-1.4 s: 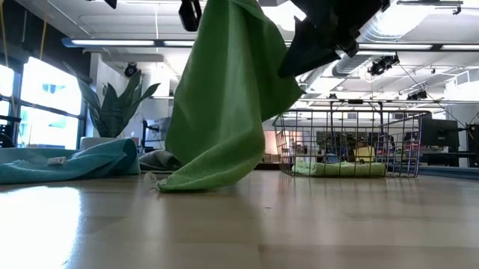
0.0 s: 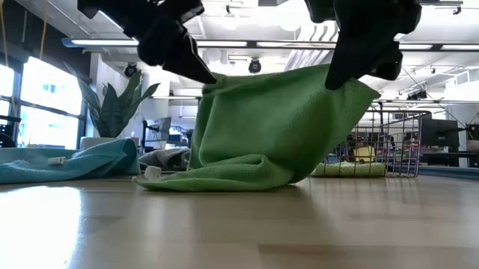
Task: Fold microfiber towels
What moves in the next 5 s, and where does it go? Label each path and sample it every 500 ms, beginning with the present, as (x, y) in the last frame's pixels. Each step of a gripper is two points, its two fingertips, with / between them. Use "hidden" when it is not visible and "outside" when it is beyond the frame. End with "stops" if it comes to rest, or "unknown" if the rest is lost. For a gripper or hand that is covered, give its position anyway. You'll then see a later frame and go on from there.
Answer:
green microfiber towel: (268, 133) (288, 131) (308, 130) (330, 130) (356, 133) (404, 142) (363, 136) (348, 132) (333, 128) (313, 127) (293, 126)
robot's left gripper: (215, 79)/(213, 81) (205, 77)/(199, 88) (251, 30)/(230, 36) (242, 34)/(234, 42) outside outside outside outside outside outside outside
robot's right gripper: (330, 91)/(330, 91) (356, 82)/(356, 82) outside (251, 20)/(251, 20) outside outside outside outside outside outside outside

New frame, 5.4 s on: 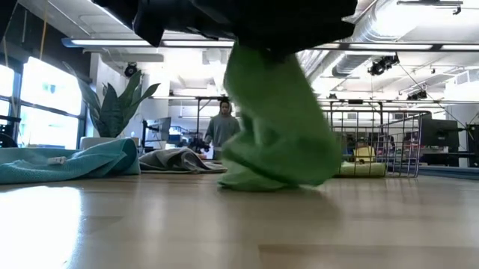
green microfiber towel: (277, 126) (268, 121) (258, 116) (254, 120) (261, 133) (262, 137) (262, 136) (262, 136) (260, 134) (226, 90) (195, 88)
robot's left gripper: (354, 20)/outside (345, 20)/outside (331, 7)/outside (347, 19)/outside outside (277, 70)/(285, 86) (281, 93)/(287, 106) (264, 122)/(265, 130) (252, 108)/(252, 109) outside outside
robot's right gripper: outside (324, 2)/(324, 2) (304, 30)/(304, 30) (288, 41)/(289, 41) (288, 49)/(288, 49) (289, 51)/(289, 51) (290, 51)/(290, 51) (290, 51)/(290, 51) (295, 49)/(295, 49) (305, 26)/(305, 26) outside

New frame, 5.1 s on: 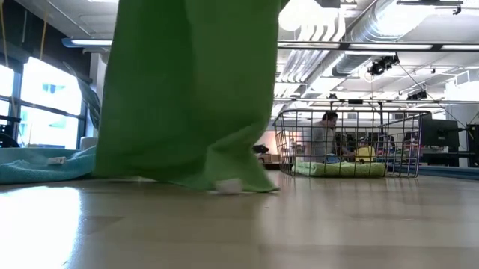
green microfiber towel: (189, 88) (213, 88) (208, 87) (209, 83) (178, 93) (184, 96) (200, 97) (217, 97) (220, 118) (228, 140) (220, 166)
robot's left gripper: outside outside outside outside outside outside outside outside outside (12, 73)/(12, 73) (76, 141)/(76, 141)
robot's right gripper: outside outside (275, 14)/(275, 14) outside outside outside (311, 14)/(311, 14) (401, 39)/(401, 39) outside (379, 62)/(379, 62) (325, 134)/(325, 134)

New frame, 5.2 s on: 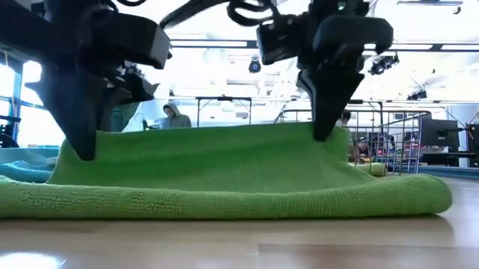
green microfiber towel: (217, 176) (217, 179) (214, 187) (213, 191) (213, 191) (213, 191) (214, 191) (217, 191) (217, 186) (220, 182) (222, 181)
robot's left gripper: (88, 148)/(88, 148) (104, 145)/(103, 145) (102, 143)/(88, 147) (101, 138)/(83, 144) (124, 152)/(105, 158) (134, 151)/(118, 150) (119, 168)/(104, 166) (117, 159)/(111, 158) (120, 146)/(114, 145) (231, 94)/(229, 94) (270, 109)/(267, 106)
robot's right gripper: (319, 141)/(319, 141) (317, 149)/(317, 149) (316, 149)/(312, 145) (318, 142)/(313, 137) (320, 155)/(311, 151) (320, 176)/(313, 174) (326, 178)/(319, 177) (332, 179)/(332, 179) (316, 150)/(316, 150) (304, 135)/(304, 135) (307, 134)/(307, 134)

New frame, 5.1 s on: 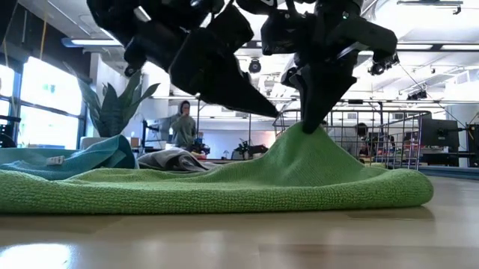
green microfiber towel: (222, 181) (222, 181) (202, 180) (178, 177) (155, 174) (153, 173) (149, 171) (147, 169) (146, 167) (153, 174) (155, 173)
robot's left gripper: (281, 109)/(279, 107) (278, 150)/(274, 147) (217, 181)/(205, 176) (143, 180)/(127, 173) (130, 164)/(115, 160) (102, 165)/(84, 161) (89, 154)/(86, 152) (81, 124)/(80, 124) (114, 128)/(107, 125) (119, 137)/(111, 142) (212, 98)/(204, 96)
robot's right gripper: (305, 133)/(305, 133) (307, 134)/(307, 134) (311, 136)/(311, 136) (304, 134)/(304, 134) (292, 132)/(292, 132) (276, 129)/(276, 129) (258, 124)/(258, 124) (256, 123)/(256, 123) (257, 123)/(257, 123) (265, 127)/(265, 127) (267, 122)/(267, 122)

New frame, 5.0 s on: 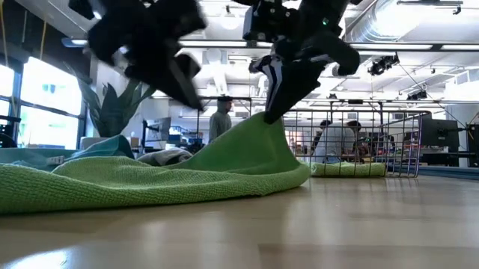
green microfiber towel: (155, 173) (155, 171) (155, 169) (153, 166) (145, 161) (142, 157) (164, 152) (186, 146) (205, 143) (210, 149) (213, 153)
robot's left gripper: (212, 98)/(204, 96) (234, 128)/(229, 127) (169, 163)/(157, 158) (107, 148)/(94, 141) (65, 142)/(48, 134) (56, 112)/(54, 111) outside (123, 19)/(123, 19) (148, 117)/(134, 114) (158, 98)/(138, 95) (256, 41)/(252, 33)
robot's right gripper: (267, 122)/(267, 122) (264, 113)/(264, 113) (264, 114)/(264, 114) (267, 119)/(267, 119) (270, 120)/(270, 120) (257, 113)/(257, 113) (278, 39)/(278, 39) (311, 30)/(311, 30) (319, 37)/(319, 37) (321, 44)/(321, 44) (297, 25)/(297, 25)

